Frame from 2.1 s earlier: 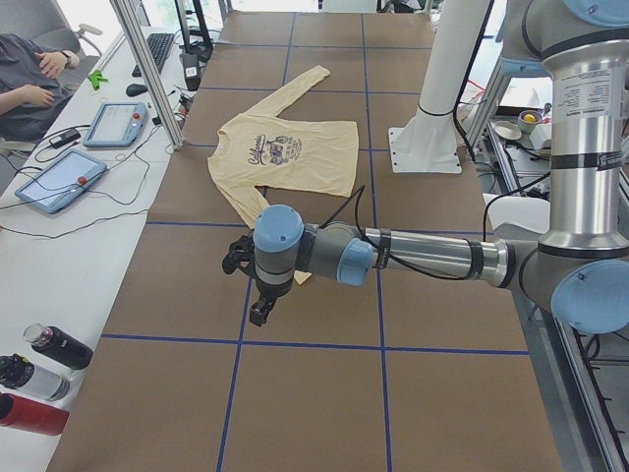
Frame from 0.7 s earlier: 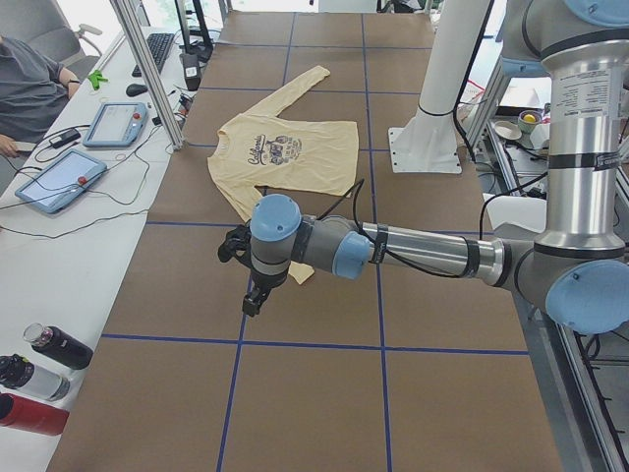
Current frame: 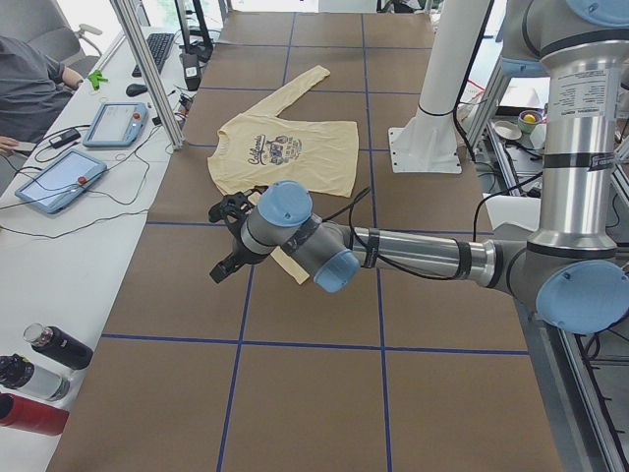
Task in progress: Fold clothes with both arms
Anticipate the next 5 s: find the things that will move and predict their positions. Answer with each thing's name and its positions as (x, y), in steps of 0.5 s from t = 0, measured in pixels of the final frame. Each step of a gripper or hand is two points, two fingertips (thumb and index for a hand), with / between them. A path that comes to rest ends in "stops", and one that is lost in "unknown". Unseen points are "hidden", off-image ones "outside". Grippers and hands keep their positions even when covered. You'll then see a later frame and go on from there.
robot's left gripper: (219, 278)/(247, 258) (211, 274)/(240, 253) stops
robot's right gripper: (302, 2)/outside (301, 11)/(297, 3) (304, 38)/(302, 31) (313, 59)/(310, 52) (318, 67)/(316, 60) (319, 70)/(317, 64) (319, 71)/(317, 66) (317, 69)/(317, 69) (315, 68)/(314, 67) (295, 73)/(295, 72) (270, 81)/(269, 80)

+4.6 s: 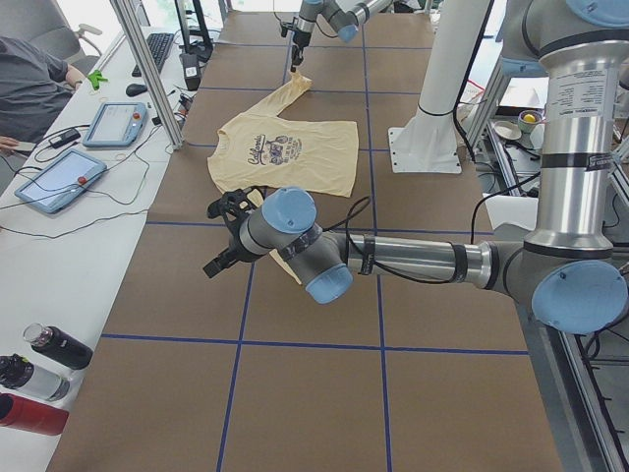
robot's left gripper: (212, 270)/(241, 250) (212, 270)/(241, 251) (213, 272)/(242, 252) (213, 274)/(242, 254) (214, 276)/(242, 255) (214, 276)/(242, 255) (214, 275)/(243, 255) (215, 276)/(244, 256) (217, 282)/(245, 260) (221, 293)/(245, 267) (234, 289)/(253, 263)
robot's right gripper: (292, 74)/(292, 73) (266, 82)/(266, 81) (246, 95)/(246, 95) (243, 123)/(243, 122) (248, 143)/(248, 143) (248, 153)/(248, 152) (246, 156)/(246, 155) (244, 160)/(245, 153) (242, 151)/(245, 135) (246, 109)/(249, 95) (264, 57)/(262, 46)

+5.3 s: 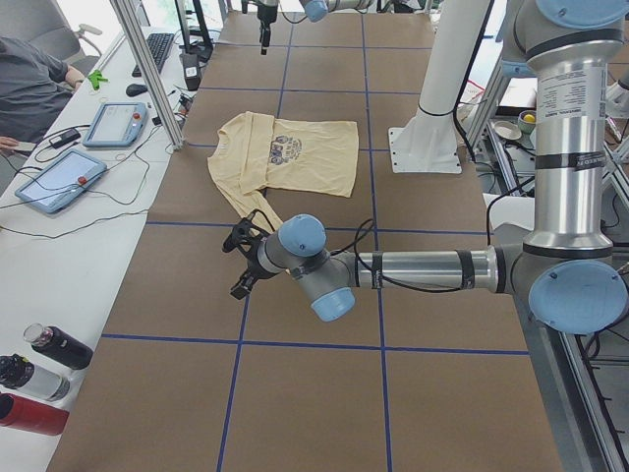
human hand on the right: (77, 81)/(83, 84) (77, 81)/(83, 84) (77, 81)/(83, 84) (77, 81)/(83, 84) (77, 81)/(83, 84) (77, 81)/(83, 84) (77, 81)/(83, 84) (77, 81)/(83, 84) (63, 76)/(62, 82) (48, 60)/(44, 63) (35, 32)/(29, 26)
robot's left gripper: (240, 288)/(256, 262) (253, 287)/(264, 264) (271, 280)/(277, 260) (282, 284)/(287, 270) (289, 285)/(293, 272) (292, 284)/(295, 273) (294, 284)/(297, 274) (296, 283)/(298, 275) (297, 279)/(297, 278) (282, 269)/(282, 269) (251, 223)/(251, 223)
robot's right gripper: (280, 39)/(276, 28) (289, 29)/(284, 19) stops

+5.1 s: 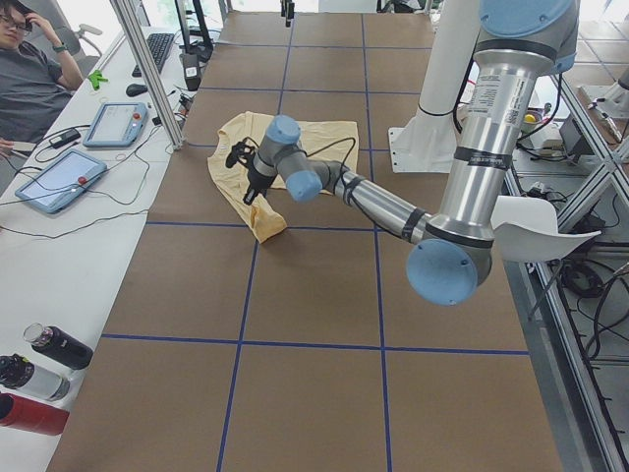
human hand on the right: (30, 24)/(25, 15) (31, 30)/(26, 22) (33, 35)/(28, 27) (36, 40)/(30, 32) (38, 45)/(32, 37) (36, 47)/(31, 41) (33, 49)/(29, 44) (31, 51)/(27, 48) (15, 44)/(10, 38) stops
robot's left gripper: (247, 204)/(247, 204) (240, 158)/(240, 158) (230, 137)/(230, 137) (238, 117)/(238, 116) (251, 105)/(251, 105) (244, 100)/(244, 100) (246, 98)/(246, 98) (252, 101)/(252, 101) (255, 101)/(255, 100) (252, 104)/(253, 94) (255, 105)/(257, 88)

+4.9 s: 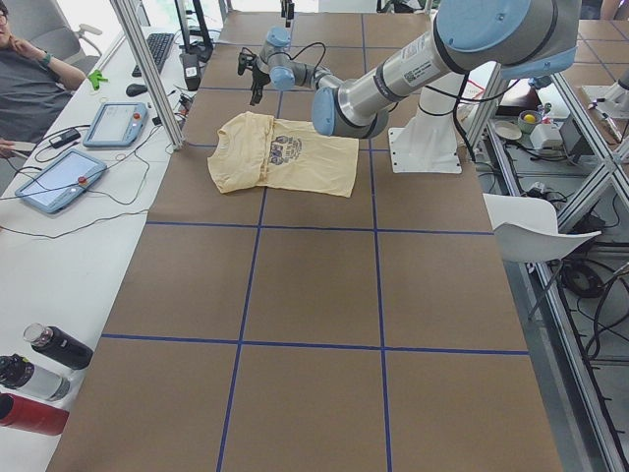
human hand on the right: (14, 44)/(9, 38) (12, 44)/(6, 38) (10, 43)/(4, 38) (13, 45)/(7, 39) (16, 46)/(11, 40) (19, 47)/(15, 40) (17, 46)/(14, 36) (20, 43)/(17, 32) (36, 38)/(33, 30) (49, 32)/(46, 24) (58, 24)/(56, 15)
robot's left gripper: (254, 104)/(255, 88) (262, 110)/(267, 94) (277, 126)/(287, 109) (288, 137)/(298, 120) (293, 146)/(303, 128) (299, 165)/(309, 147) (324, 182)/(330, 162) (340, 190)/(343, 172) (339, 191)/(342, 179) (340, 195)/(342, 184) (340, 196)/(341, 187)
robot's right gripper: (288, 29)/(284, 20) (287, 28)/(285, 19) (291, 29)/(289, 20) (301, 46)/(301, 36) (314, 55)/(314, 45) (326, 69)/(326, 58) (340, 85)/(340, 74) stops

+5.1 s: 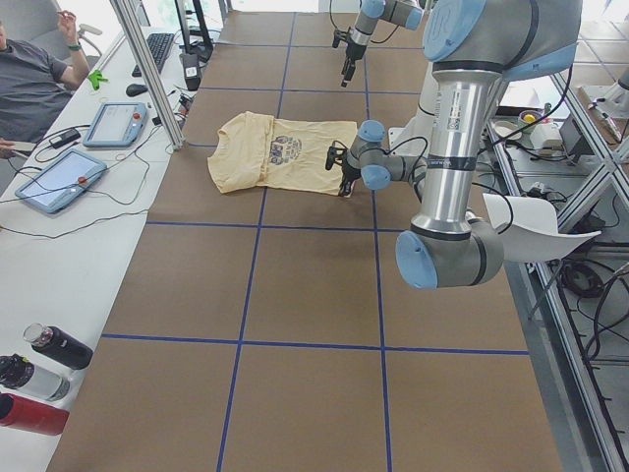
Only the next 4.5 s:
human hand on the right: (61, 22)/(59, 12) (50, 20)/(48, 10) (41, 24)/(38, 13) (33, 32)/(30, 21) (26, 39)/(23, 29) (22, 43)/(19, 32) (20, 46)/(16, 36) stops
robot's right gripper: (343, 88)/(343, 77) (343, 88)/(343, 77) (343, 88)/(343, 77) (343, 88)/(343, 77) (343, 89)/(343, 77) (345, 105)/(346, 93) (353, 119)/(352, 109) (355, 126)/(355, 118) stops

